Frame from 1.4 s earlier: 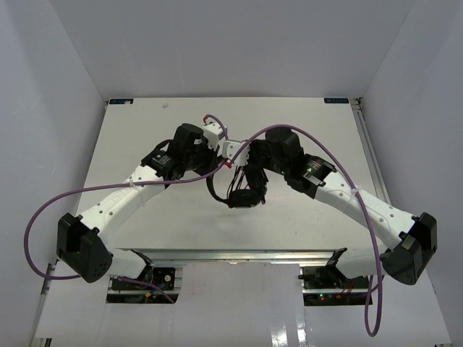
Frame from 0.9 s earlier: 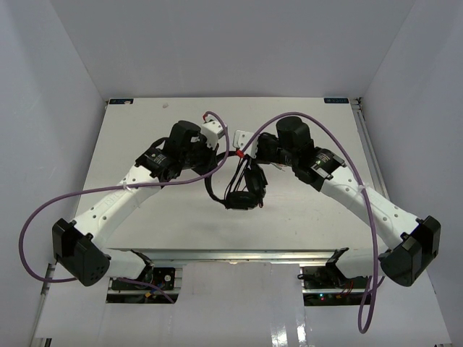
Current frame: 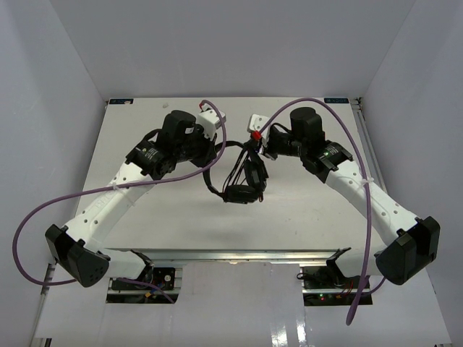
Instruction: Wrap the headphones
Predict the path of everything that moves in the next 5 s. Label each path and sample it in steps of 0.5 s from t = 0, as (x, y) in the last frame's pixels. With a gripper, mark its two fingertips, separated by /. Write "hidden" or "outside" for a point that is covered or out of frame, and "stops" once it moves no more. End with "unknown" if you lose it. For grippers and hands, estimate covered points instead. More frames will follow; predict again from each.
black headphones with cable: (237, 173) (238, 168) (244, 162) (250, 157) (255, 152) (257, 148) (254, 149) (251, 149) (247, 149) (240, 147) (232, 144)
robot's left gripper: (216, 155)/(216, 155) (219, 146)/(219, 146) (223, 141)/(223, 141) (227, 142)/(227, 142) (229, 141)/(229, 141) (229, 138)/(229, 138) (230, 137)/(230, 137) (226, 139)/(226, 139) (227, 144)/(227, 144) (220, 143)/(220, 143) (217, 144)/(217, 144)
robot's right gripper: (247, 146)/(248, 143) (243, 153)/(245, 144) (238, 162)/(241, 153) (245, 162)/(254, 144) (248, 156)/(259, 138) (250, 151)/(261, 134) (253, 151)/(264, 131) (256, 147)/(267, 126) (253, 151)/(262, 130) (255, 149)/(262, 126) (254, 148)/(262, 125)

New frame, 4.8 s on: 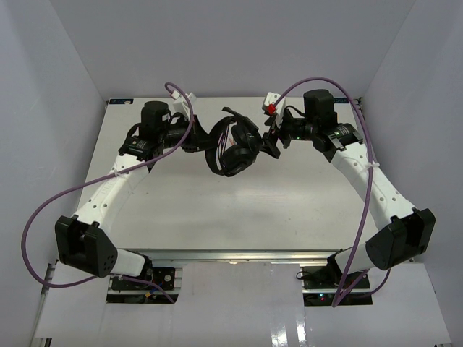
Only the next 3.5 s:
black headphones with cable: (235, 145) (229, 142) (220, 160) (216, 164) (218, 162) (221, 157) stops
robot's left gripper: (218, 144)/(218, 144) (212, 142)/(212, 142) (201, 158)/(201, 158) (194, 167)/(194, 167) (195, 165)/(195, 165) (194, 159)/(202, 158) (186, 153)/(202, 153) (170, 147)/(191, 151)
robot's right gripper: (255, 147)/(263, 125) (256, 144)/(265, 122) (266, 147)/(278, 128) (267, 162)/(279, 145) (268, 164)/(280, 147) (268, 165)/(280, 148) (269, 165)/(282, 148) (286, 155)/(307, 145)

